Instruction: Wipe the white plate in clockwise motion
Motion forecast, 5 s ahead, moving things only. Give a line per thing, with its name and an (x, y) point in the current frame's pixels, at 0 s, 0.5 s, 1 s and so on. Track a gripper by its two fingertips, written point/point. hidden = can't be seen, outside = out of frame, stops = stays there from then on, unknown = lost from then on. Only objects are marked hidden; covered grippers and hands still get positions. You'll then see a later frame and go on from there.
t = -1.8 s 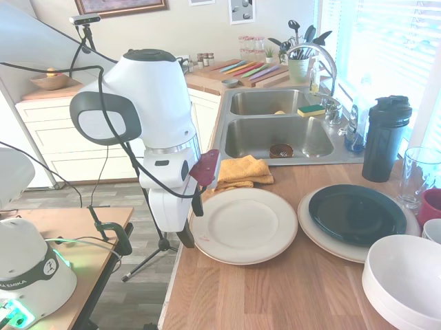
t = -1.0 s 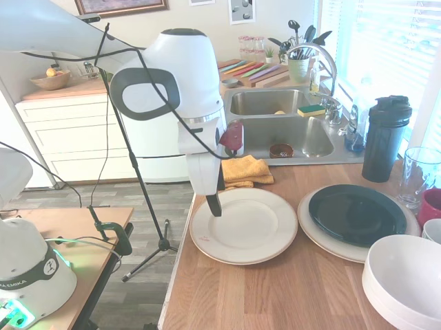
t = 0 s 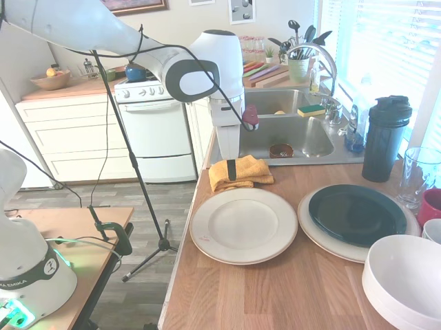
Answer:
orange towel: (240, 173) (240, 173) (239, 173) (238, 173) (238, 174) (236, 174) (238, 168) (248, 161) (246, 172) (234, 193) (228, 209)
gripper: (233, 177)/(233, 160) (238, 177)/(235, 163) (237, 180)/(234, 165) (237, 180)/(234, 166) (235, 178)/(233, 168) (234, 175)/(233, 169) (234, 167)/(234, 167) (244, 153)/(244, 153) (248, 164)/(248, 164) (226, 185)/(226, 185) (220, 201)/(220, 200)

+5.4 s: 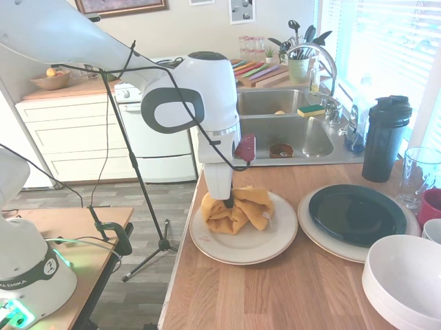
orange towel: (236, 210) (256, 216) (244, 212) (232, 208) (235, 209) (248, 212) (253, 214) (245, 212) (237, 211) (242, 207) (257, 201)
gripper: (230, 202)/(230, 202) (249, 210)/(249, 210) (244, 219)/(244, 218) (223, 208)/(223, 208) (227, 195)/(227, 195) (246, 203)/(246, 203) (251, 216)/(251, 216) (238, 219)/(238, 218) (227, 208)/(227, 207) (233, 201)/(233, 201) (250, 194)/(250, 194)

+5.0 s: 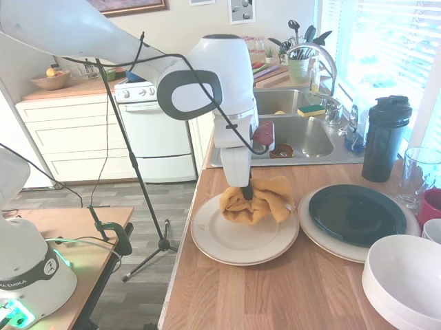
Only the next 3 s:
orange towel: (257, 201) (281, 210) (290, 256) (273, 277) (250, 291) (234, 300) (231, 298)
gripper: (250, 194)/(250, 194) (271, 201)/(271, 200) (281, 238)/(281, 237) (255, 278)/(255, 277) (227, 288)/(227, 287) (218, 292)/(218, 291) (215, 295)/(216, 286)

